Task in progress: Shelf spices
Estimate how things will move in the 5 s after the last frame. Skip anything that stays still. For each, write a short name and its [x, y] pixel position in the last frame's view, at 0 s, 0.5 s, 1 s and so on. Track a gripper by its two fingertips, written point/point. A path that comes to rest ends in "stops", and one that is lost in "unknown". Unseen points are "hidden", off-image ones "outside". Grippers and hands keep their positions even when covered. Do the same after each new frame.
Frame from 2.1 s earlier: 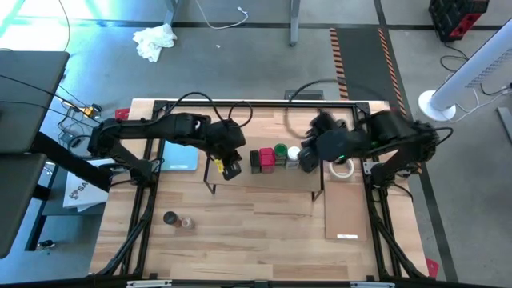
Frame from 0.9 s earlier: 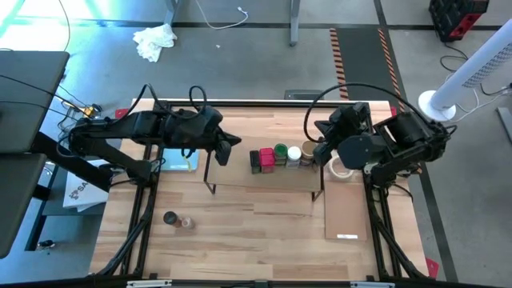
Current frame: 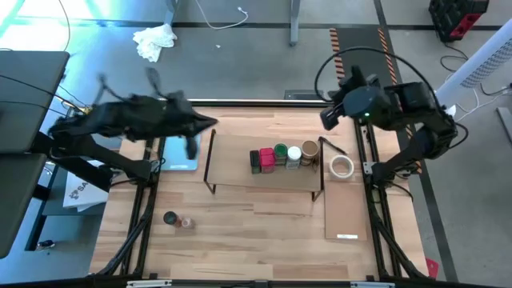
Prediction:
robot's left gripper: [220, 121]/[220, 121] [188, 103]/[188, 103] [187, 105]/[187, 105] [192, 112]/[192, 113] [215, 149]/[215, 149] [193, 211]/[193, 211] [167, 227]/[168, 238] [168, 209]/[168, 227] [168, 210]/[168, 227] [171, 209]/[171, 225] [173, 213]/[173, 229]
robot's right gripper: [327, 95]/[327, 95] [334, 92]/[334, 92] [333, 94]/[333, 94] [330, 100]/[330, 100] [294, 160]/[294, 160] [284, 188]/[284, 188] [282, 183]/[282, 183] [284, 184]/[284, 184] [284, 183]/[284, 183] [285, 180]/[285, 180] [285, 177]/[285, 177]

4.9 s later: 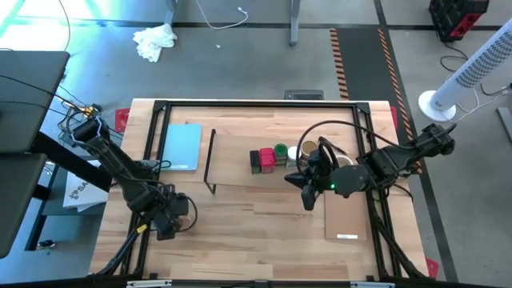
black-capped red spice jar: [178, 219] hidden [211, 148] [226, 148] hidden [229, 156] stops
robot's left gripper: [175, 207]/[175, 223] [172, 214]/[172, 225] [194, 148]/[196, 160] [226, 139]/[224, 150] [225, 151]/[223, 163] [224, 151]/[223, 163] [226, 150]/[226, 161] [227, 148]/[227, 159] [225, 147]/[225, 165] [222, 128]/[224, 148] [212, 120]/[216, 141]

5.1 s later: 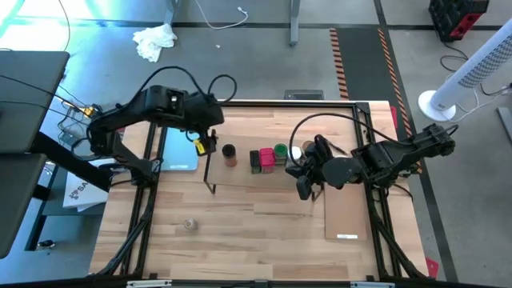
black-capped red spice jar: [230, 155] [230, 155] [230, 155] [230, 155] [237, 155] [238, 155] [240, 159] stops
robot's left gripper: [211, 117]/[216, 137] [213, 140]/[213, 141] [218, 154]/[218, 154] [220, 154]/[220, 154] [229, 154]/[229, 154] [237, 142]/[237, 142] [236, 152]/[236, 152] [230, 151]/[230, 151] [233, 167]/[233, 167] [235, 162]/[235, 162] [212, 176]/[212, 177]

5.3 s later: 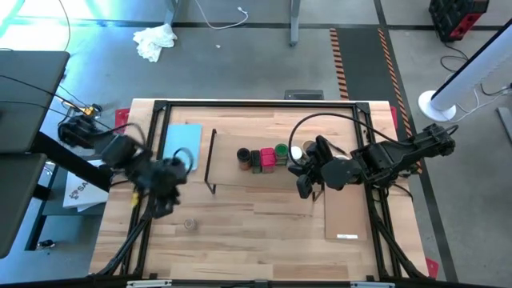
small clear spice jar: [190, 225] [190, 225] [190, 225] hidden hidden [193, 202] [206, 165] [223, 161] [230, 163] stops
robot's left gripper: [181, 194]/[181, 201] [168, 217]/[172, 232] [184, 211]/[184, 228] [191, 218]/[191, 235] [192, 226]/[192, 236] [189, 209]/[190, 219] [206, 156]/[208, 165] [220, 156]/[219, 165] [227, 153]/[224, 169] [212, 144]/[212, 162] [197, 116]/[201, 127]
robot's right gripper: [288, 168]/[288, 168] [289, 170]/[289, 170] [290, 171]/[290, 171] [293, 171]/[293, 171] [293, 171]/[293, 171] [293, 171]/[293, 171] [292, 167]/[292, 167] [292, 166]/[292, 166] [292, 166]/[292, 166] [293, 160]/[293, 160] [310, 132]/[310, 132]

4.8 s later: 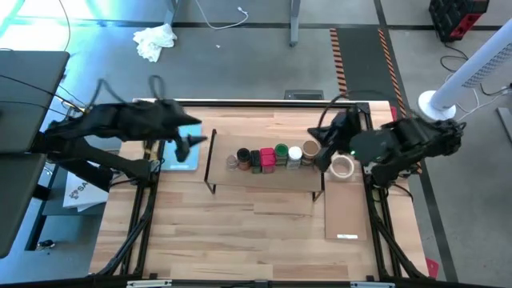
robot's left gripper: [203, 123]/[208, 139] [187, 120]/[187, 121] [196, 129]/[196, 129] [189, 116]/[189, 116] [197, 127]/[197, 127] [202, 138]/[202, 138] [205, 149]/[205, 149] [207, 152]/[207, 152] [208, 158]/[208, 158] [208, 169]/[208, 170] [208, 169]/[208, 169]
robot's right gripper: [307, 132]/[307, 132] [336, 131]/[336, 131] [357, 123]/[357, 123] [340, 151]/[340, 151] [335, 150]/[335, 150] [325, 150]/[325, 150] [321, 148]/[321, 148] [322, 144]/[322, 144] stops

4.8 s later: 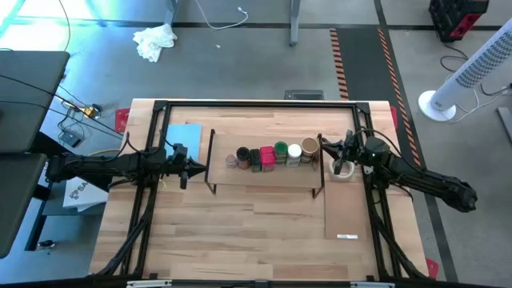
robot's right gripper: [320, 146]/[320, 146] [326, 143]/[326, 143] [323, 155]/[323, 155] stops

